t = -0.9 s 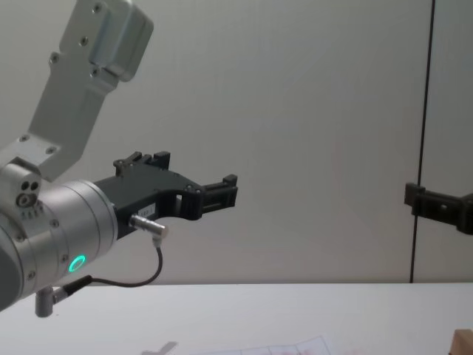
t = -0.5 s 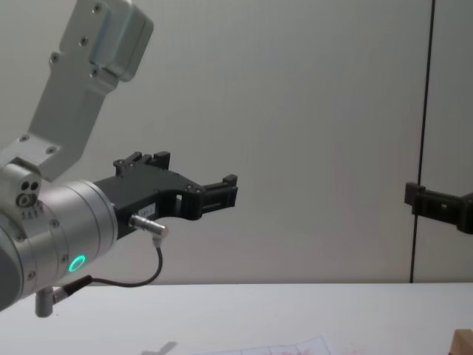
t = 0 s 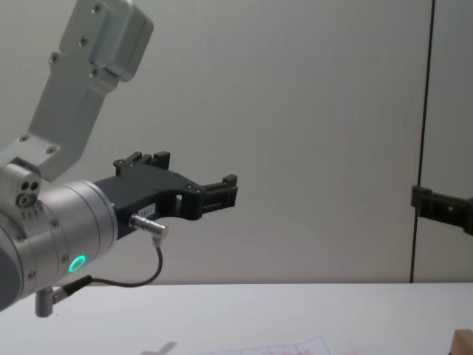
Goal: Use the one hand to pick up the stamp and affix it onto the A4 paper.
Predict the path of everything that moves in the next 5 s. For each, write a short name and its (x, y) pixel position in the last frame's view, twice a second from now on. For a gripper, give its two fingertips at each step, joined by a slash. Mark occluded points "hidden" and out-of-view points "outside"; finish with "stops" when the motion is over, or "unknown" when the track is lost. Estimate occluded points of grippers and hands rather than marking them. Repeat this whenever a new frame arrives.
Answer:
wooden stamp: (463, 345) (463, 345) (463, 345) (463, 345) (465, 346) (468, 346) (467, 343) (450, 322) (408, 313) (351, 322) (331, 335)
right gripper: (416, 196)/(472, 178) (456, 242)/(472, 222) (457, 287)/(472, 264) (450, 319)/(472, 296) outside outside outside outside (409, 307)/(425, 302) (354, 317)/(369, 312) (335, 331)/(350, 329)

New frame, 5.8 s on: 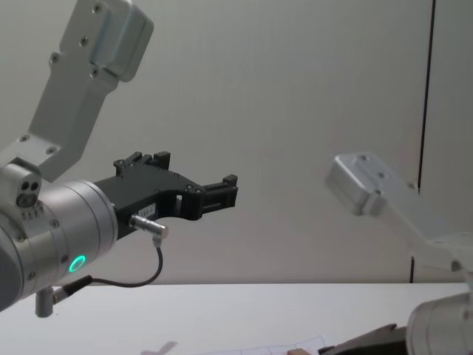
wooden stamp: (299, 354) (294, 354) (288, 354) (279, 354) (276, 354) (296, 337) (358, 328) (420, 319) (470, 315) (471, 331) (472, 347)
white paper with grid and red marks: (281, 350) (281, 350) (281, 350) (271, 349) (270, 350) (252, 348) (258, 348) (264, 348) (269, 348) stops
right gripper: (304, 354)/(319, 354) (298, 354)/(313, 354) (292, 354)/(307, 354) (283, 354)/(299, 354) (282, 354)/(297, 354) (293, 342)/(310, 331) (358, 332)/(368, 322) (422, 321)/(426, 313) (472, 314)/(472, 306) (467, 322)/(472, 308) (463, 330)/(472, 310)

